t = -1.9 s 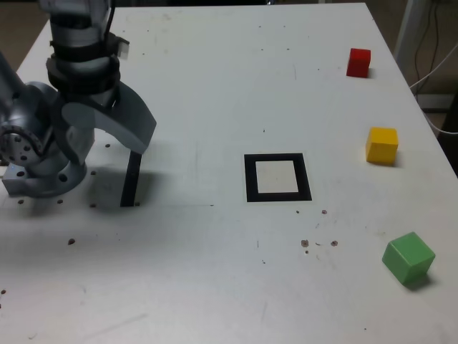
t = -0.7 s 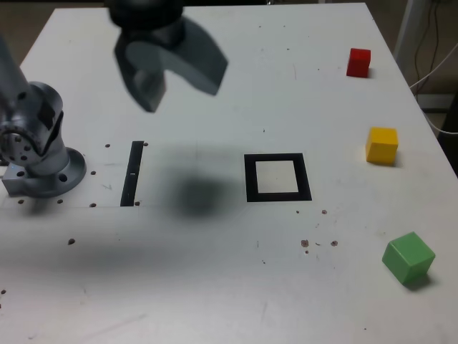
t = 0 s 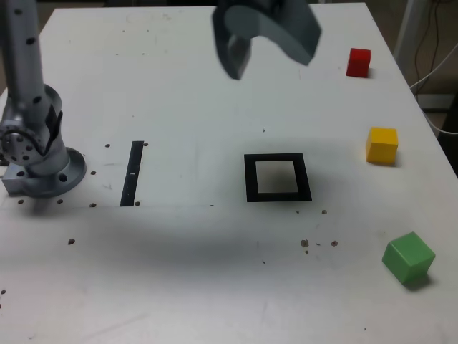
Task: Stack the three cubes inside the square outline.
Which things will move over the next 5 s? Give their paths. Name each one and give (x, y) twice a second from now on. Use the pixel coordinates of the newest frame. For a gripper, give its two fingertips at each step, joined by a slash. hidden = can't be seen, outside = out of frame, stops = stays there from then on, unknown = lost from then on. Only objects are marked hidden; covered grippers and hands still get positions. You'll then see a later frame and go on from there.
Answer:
red cube: (359, 62) (359, 62) (359, 62) (359, 62) (359, 62) (359, 62) (358, 62) (356, 62) (354, 62) (330, 81) (306, 99)
gripper: (313, 81)/(245, 69) (357, 84)/(295, 65) (392, 36)/(331, 29) (388, 53)/(335, 44) (387, 65)/(339, 56) (392, 71)/(347, 63) (376, 72)/(351, 68) (373, 75)/(350, 71) (368, 74)/(352, 71) (358, 73)/(340, 69) (327, 97)/(306, 93)

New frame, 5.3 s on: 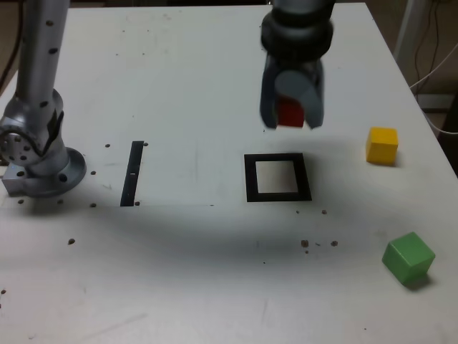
red cube: (291, 110) (282, 130) (272, 151) (272, 156) (276, 164) stops
gripper: (306, 123)/(284, 121) (295, 136)/(273, 136) (286, 164)/(264, 163) (285, 170)/(262, 169) (291, 179)/(269, 178) (294, 181)/(267, 179) (317, 179)/(255, 170) (320, 148)/(254, 137) (369, 126)/(297, 110) (407, 112)/(340, 95) (410, 127)/(350, 110)

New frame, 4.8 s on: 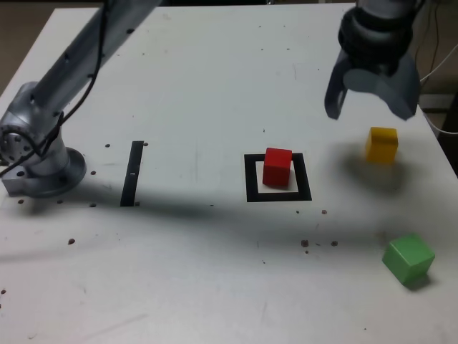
yellow cube: (382, 145) (382, 145) (382, 146) (383, 146) (381, 140) (374, 113) (309, 90) (280, 120) (273, 139) (276, 145) (277, 147)
gripper: (404, 126)/(344, 108) (415, 141)/(357, 124) (422, 161)/(368, 145) (406, 159)/(373, 149) (394, 160)/(371, 154) (390, 133)/(370, 128) (322, 97)/(301, 92) (284, 142)/(264, 136) (281, 153)/(261, 148) (295, 160)/(267, 154) (327, 163)/(264, 150)

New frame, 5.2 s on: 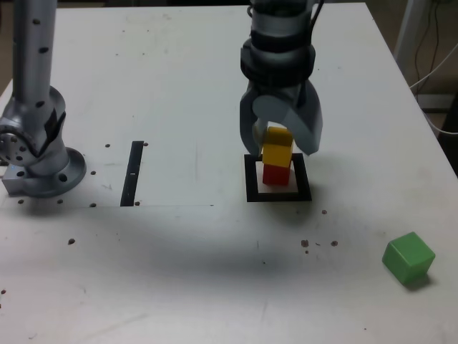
green cube: (409, 258) (409, 258) (409, 258) (409, 258) (409, 258) (409, 258) (407, 258) (402, 258) (399, 255) (386, 225) (332, 152)
gripper: (330, 158)/(263, 146) (344, 147)/(270, 135) (384, 237)/(304, 201) outside/(393, 256) (445, 296)/(367, 250) (440, 291)/(370, 249) (422, 286)/(376, 258) (420, 289)/(383, 265) (409, 278)/(387, 264) (400, 259)/(378, 245) (348, 183)/(326, 171)

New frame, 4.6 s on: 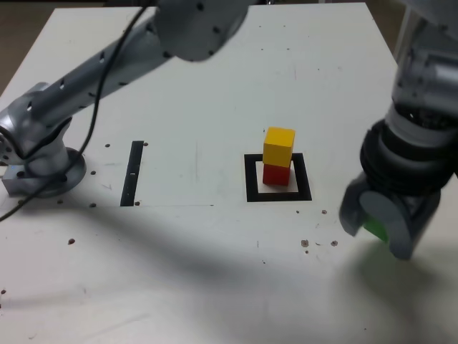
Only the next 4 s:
green cube: (383, 218) (320, 135) (263, 78) (270, 97) (277, 116) (277, 121) (279, 124) stops
gripper: (396, 248)/(374, 234) (331, 164)/(310, 153) (274, 97)/(253, 91) (281, 118)/(260, 113) (288, 136)/(267, 131) (299, 143)/(265, 135) (318, 148)/(263, 134) (320, 126)/(249, 111) (252, 99)/(183, 89)

